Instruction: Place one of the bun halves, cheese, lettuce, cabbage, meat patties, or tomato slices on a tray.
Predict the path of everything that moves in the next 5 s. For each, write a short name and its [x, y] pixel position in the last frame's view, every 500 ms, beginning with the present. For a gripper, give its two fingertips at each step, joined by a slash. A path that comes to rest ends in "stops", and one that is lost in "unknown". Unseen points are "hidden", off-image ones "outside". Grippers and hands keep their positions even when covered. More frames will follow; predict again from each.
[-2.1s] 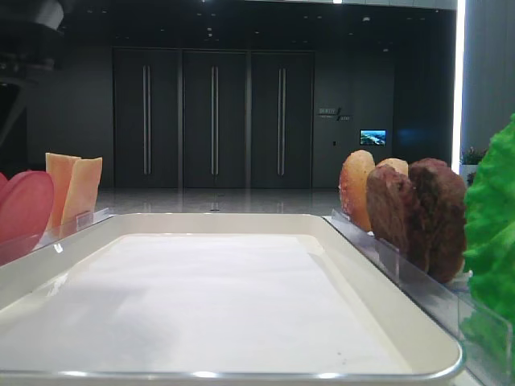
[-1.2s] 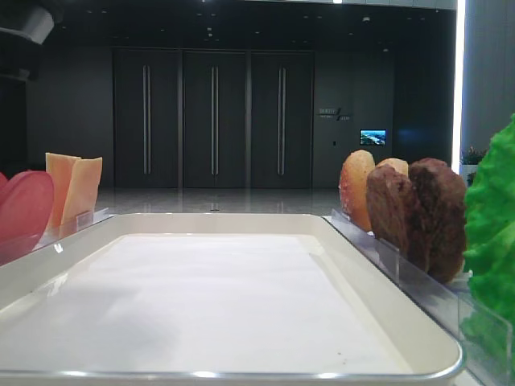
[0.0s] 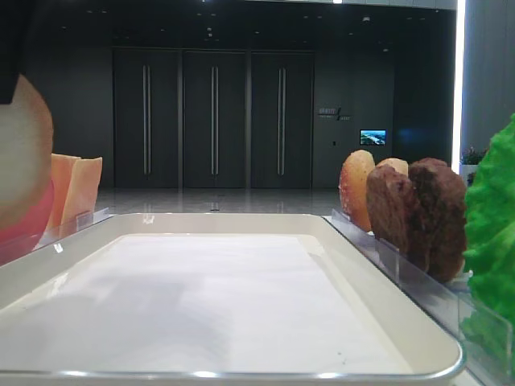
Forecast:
toasted bun half: [4, 149] [34, 77] [52, 101] [105, 110] [139, 161] [173, 202] [178, 224] [169, 234] [176, 228] [187, 245] [188, 262]
black robot gripper: [2, 101]/[0, 113] [26, 22]/[9, 42] [21, 41]/[1, 74] [80, 62]/[51, 96] [114, 117]/[84, 152] [147, 160]/[119, 194] [153, 184]/[125, 215] [145, 195]/[116, 224] [152, 190]/[124, 220] [161, 207]/[136, 239] [171, 210]/[137, 262]

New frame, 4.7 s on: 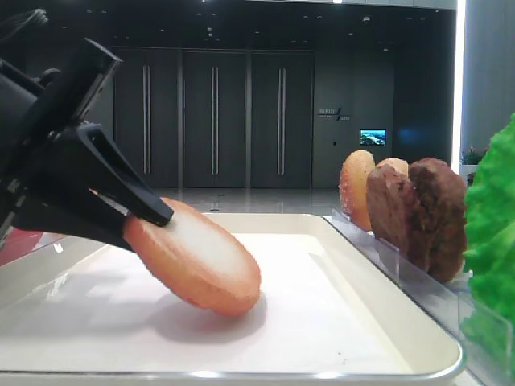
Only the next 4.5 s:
toasted bun half: [192, 257] [186, 265] [183, 269] [181, 270] [173, 287] [167, 302] stops
black robot gripper: [165, 219]/[141, 251] [174, 205]/[135, 268] [176, 193]/[129, 270] [170, 191]/[117, 265] [159, 188]/[102, 256] outside outside outside outside outside

